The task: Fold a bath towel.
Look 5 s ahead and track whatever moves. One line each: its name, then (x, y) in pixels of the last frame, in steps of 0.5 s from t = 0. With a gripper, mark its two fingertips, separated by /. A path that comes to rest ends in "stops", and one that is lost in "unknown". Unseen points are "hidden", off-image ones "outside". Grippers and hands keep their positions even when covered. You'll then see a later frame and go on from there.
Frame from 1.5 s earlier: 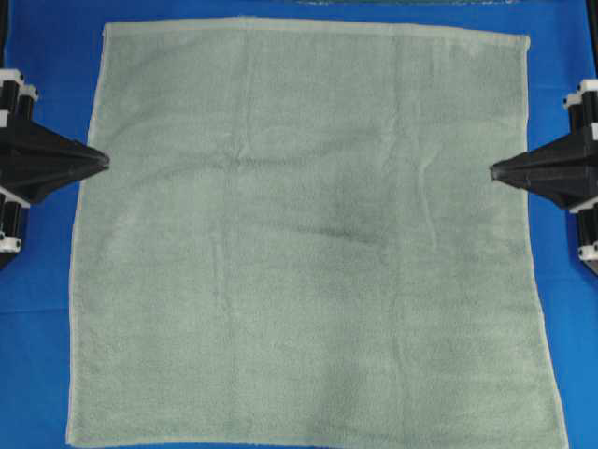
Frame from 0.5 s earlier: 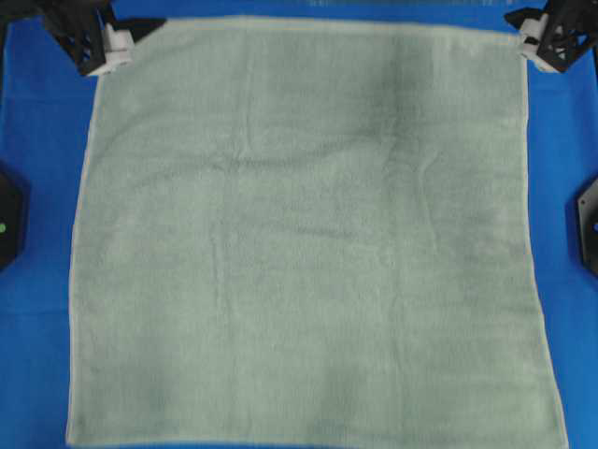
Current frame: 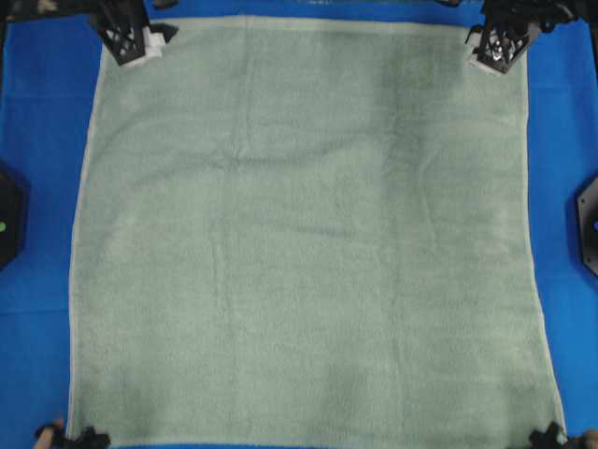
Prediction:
pale green bath towel: (311, 236) (311, 231) (310, 226) (311, 235) (311, 287) (306, 320) (306, 330) stops
robot's left gripper: outside/(178, 40) (163, 8)/(176, 46) (160, 35)/(162, 43) (141, 18)/(143, 28) (128, 216)/(129, 225) (113, 377)/(112, 386) (123, 433)/(121, 443) (137, 427)/(135, 445) (152, 389)/outside (132, 237)/(134, 296) (116, 201)/(125, 253)
robot's right gripper: (462, 41)/outside (461, 36)/(478, 3) (480, 33)/(490, 16) (520, 24)/(534, 4) (516, 221)/(524, 203) (521, 373)/(525, 352) (518, 447)/(521, 424) (514, 446)/(518, 422) outside/(529, 388) (519, 270)/(540, 214) (496, 245)/(516, 197)

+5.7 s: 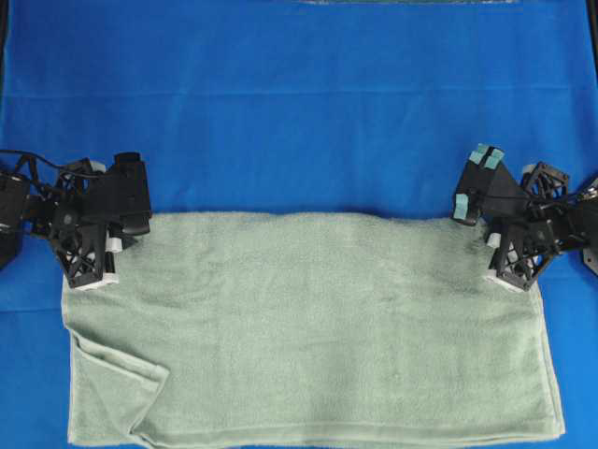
pale green bath towel: (306, 330) (305, 300) (310, 248) (320, 218) (362, 240) (387, 255) (316, 239) (297, 234) stops
robot's left gripper: (129, 226)/(131, 239) (116, 200)/(120, 214) (82, 234)/(83, 251) (130, 381)/(127, 401) outside (192, 423)/(193, 444) (119, 244)/(124, 257) (99, 230)/(104, 244) (87, 208)/(107, 262) (77, 195)/(97, 248) (77, 196)/(98, 248)
robot's right gripper: (481, 240)/(490, 218) (492, 204)/(505, 180) (511, 144)/(526, 112) outside outside (537, 50)/(566, 24) (406, 21)/outside (369, 11)/outside (405, 28)/outside (451, 85)/(494, 41) (441, 105)/(478, 66)

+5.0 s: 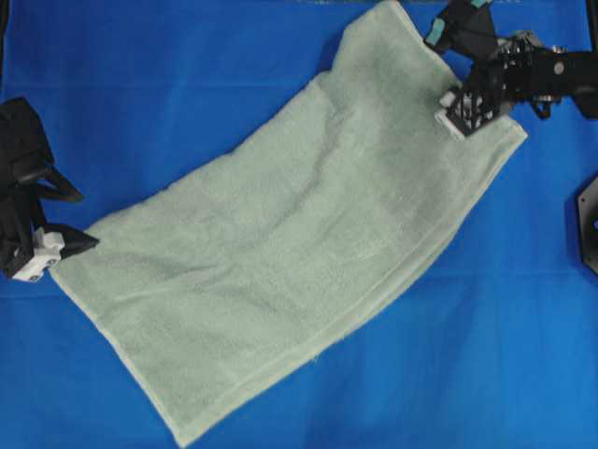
pale green bath towel: (296, 234) (296, 234) (280, 243) (262, 253) (248, 261) stops
robot's left gripper: (77, 196)/(98, 248) (77, 196)/(98, 248) (77, 196)/(98, 248) (78, 196)/(98, 248) (79, 196)/(99, 249) (79, 196)/(99, 249) (79, 196)/(99, 249) (97, 207)/(98, 270) (118, 276)/(83, 328) (169, 327)/(131, 370) (178, 331)/(147, 367)
robot's right gripper: (441, 104)/(477, 66) (449, 105)/(466, 89) (498, 85)/(519, 70) (425, 144)/(443, 126) (308, 260)/(319, 235) (282, 256)/(295, 232) (268, 276)/(295, 223) (299, 258)/(324, 202) (351, 218)/(377, 167) (352, 207)/(380, 157) (360, 204)/(388, 155)

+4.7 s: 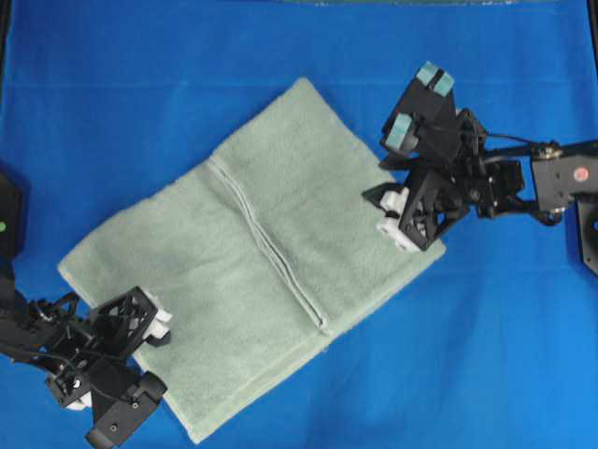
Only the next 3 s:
pale green bath towel: (249, 262) (250, 260) (252, 255) (259, 251) (309, 213) (320, 209) (318, 211)
robot's left gripper: (171, 335)/(134, 375) (171, 333)/(160, 345) (173, 318)/(163, 329) (185, 317)/(174, 328) (350, 188)/(337, 195) (391, 193)/(378, 200) (398, 167)/(369, 208)
robot's right gripper: (356, 202)/(385, 153) (360, 205)/(388, 156) (361, 217)/(387, 167) (383, 230)/(406, 177) (421, 236)/(442, 182) (430, 234)/(451, 179) (430, 233)/(450, 178)

